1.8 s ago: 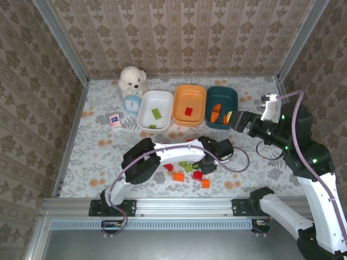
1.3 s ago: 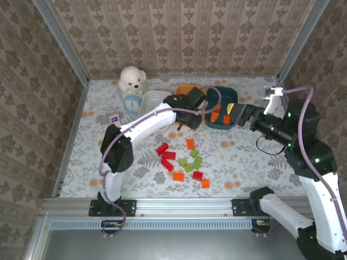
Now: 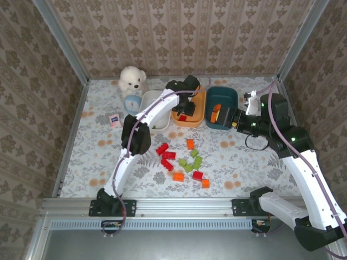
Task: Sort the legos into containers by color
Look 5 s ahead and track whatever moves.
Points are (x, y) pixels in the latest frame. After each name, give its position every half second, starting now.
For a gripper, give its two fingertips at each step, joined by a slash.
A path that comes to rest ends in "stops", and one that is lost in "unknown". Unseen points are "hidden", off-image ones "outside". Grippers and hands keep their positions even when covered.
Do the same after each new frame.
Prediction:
orange lego brick: (178, 177) (178, 177) (178, 177) hidden (178, 177) hidden hidden (228, 103) (225, 109) (223, 111) (222, 111)
robot's left gripper: (180, 110)/(189, 112) (167, 93)/(179, 92) (137, 121)/(150, 117) (119, 134)/(131, 128) (113, 138)/(126, 132) (115, 137)/(127, 131) (132, 132)/(144, 128) (156, 124)/(169, 123) (156, 123)/(170, 122) (157, 124)/(171, 124) (169, 136)/(181, 140)
robot's right gripper: (217, 115)/(228, 119) (210, 125)/(222, 126) (185, 162)/(197, 154) (174, 184)/(182, 172) (173, 184)/(180, 172) (176, 181)/(180, 174) (188, 133)/(194, 129) (223, 101)/(230, 101) (222, 108)/(229, 109) (216, 108)/(225, 109) (215, 89)/(227, 91)

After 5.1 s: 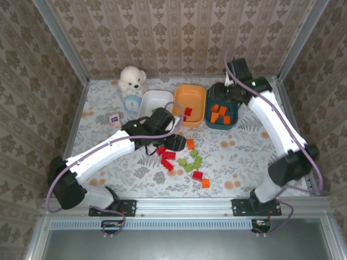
long green lego brick: (197, 162) (197, 162) (197, 163) (197, 164) hidden hidden (150, 114) (148, 116) stops
robot's left gripper: (172, 140)/(184, 144) (193, 153)/(203, 160) (194, 159)/(204, 163) (196, 162)/(202, 165) (199, 154)/(204, 156) (169, 112)/(175, 112) (148, 112)/(153, 112) (145, 112)/(150, 113) (145, 115)/(154, 115) (147, 101)/(159, 100) (137, 118)/(148, 114)
robot's right gripper: (214, 94)/(226, 96) (218, 129)/(227, 129) (218, 133)/(226, 132) (217, 133)/(224, 132) (217, 125)/(224, 124) (211, 107)/(218, 107) (188, 125)/(198, 124) (182, 129)/(192, 128) (181, 134)/(193, 132) (184, 155)/(196, 147) (194, 180)/(204, 168)

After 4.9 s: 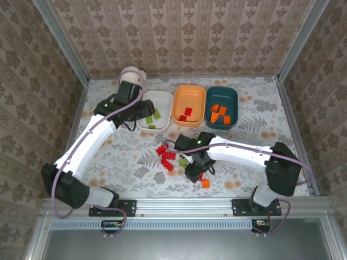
small red lego brick: (197, 175) (197, 172) (197, 169) (196, 165) (196, 146) (196, 128) (195, 118) stops
robot's left gripper: (138, 113)/(150, 109) (131, 119)/(142, 114) (131, 119)/(142, 114) (137, 120)/(148, 115) (152, 125)/(164, 123) (153, 126)/(165, 123) (154, 126)/(165, 124) (153, 127)/(165, 125) (157, 137)/(168, 137) (183, 154)/(193, 159) (189, 152)/(198, 156)
robot's right gripper: (193, 178)/(204, 166) (195, 179)/(202, 170) (194, 178)/(199, 171) (191, 165)/(196, 160) (189, 114)/(195, 112) (191, 113)/(197, 112) (190, 114)/(199, 112) (186, 100)/(197, 98) (202, 111)/(213, 109) (217, 143)/(226, 143) (220, 142)/(229, 141)

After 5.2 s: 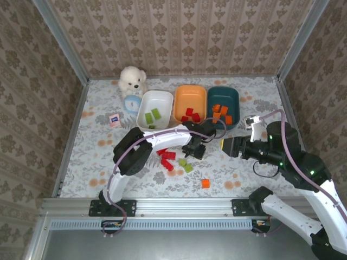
small orange lego brick: (205, 184) (205, 184) (205, 184) (205, 184) (205, 184) (205, 184) (205, 184) (205, 184) (206, 183) (207, 175) (213, 145)
robot's left gripper: (192, 152)/(199, 155) (193, 149)/(197, 151) (160, 114)/(164, 114) (159, 120)/(163, 120) (157, 121)/(165, 120) (155, 107)/(166, 105) (142, 107)/(154, 104) (144, 134)/(156, 131) (143, 136)/(154, 133) (144, 136)/(155, 133) (153, 123)/(164, 120)
robot's right gripper: (220, 141)/(230, 140) (219, 140)/(228, 139) (208, 135)/(216, 135) (202, 135)/(212, 135) (200, 135)/(210, 135) (199, 136)/(210, 134) (195, 155)/(206, 149) (203, 178)/(216, 174) (200, 186)/(212, 183) (200, 175)/(206, 174) (210, 99)/(216, 100)

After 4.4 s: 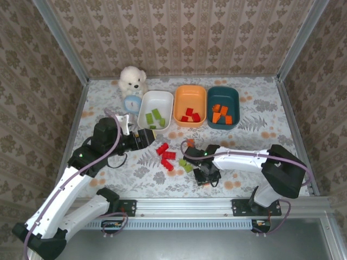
small orange lego brick: (206, 181) (212, 151) (218, 121) (222, 102) (224, 101) stops
long red lego brick: (162, 149) (162, 149) (162, 149) (162, 149) (162, 149) (162, 149) (162, 149) (162, 149) (163, 150) (164, 150) (168, 141)
robot's left gripper: (144, 136)/(154, 134) (152, 127)/(163, 123) (154, 119)/(165, 116) (154, 120)/(166, 116) (153, 125)/(164, 121) (151, 133)/(162, 131) (156, 146)/(169, 145) (159, 144)/(168, 147) (162, 145)/(167, 148) (162, 147)/(168, 150) (166, 140)/(170, 142)
robot's right gripper: (201, 182)/(207, 180) (207, 105)/(213, 106) (219, 96)/(225, 98) (222, 99)/(228, 101) (220, 96)/(229, 99) (200, 81)/(210, 81) (198, 143)/(207, 141) stops

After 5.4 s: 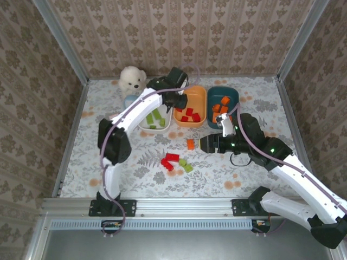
orange lego brick: (190, 144) (190, 144) (190, 144) (190, 144) (190, 144) (191, 144) (191, 144) (192, 143) hidden (228, 105) (230, 107)
robot's left gripper: (179, 102)/(183, 103) (181, 103)/(185, 104) (182, 105)/(185, 106) (180, 104)/(190, 106) (177, 81)/(191, 83) (146, 103)/(164, 102) (140, 138)/(157, 137) (140, 138)/(157, 137) (145, 138)/(162, 138) (161, 126)/(177, 128) (160, 125)/(176, 126)
robot's right gripper: (199, 142)/(209, 140) (203, 140)/(212, 138) (207, 140)/(217, 139) (207, 141)/(218, 140) (206, 138)/(217, 135) (193, 140)/(205, 137) (185, 150)/(196, 147) (187, 143)/(194, 141) (192, 131)/(198, 130) (223, 101)/(229, 101) (228, 103)/(234, 104)

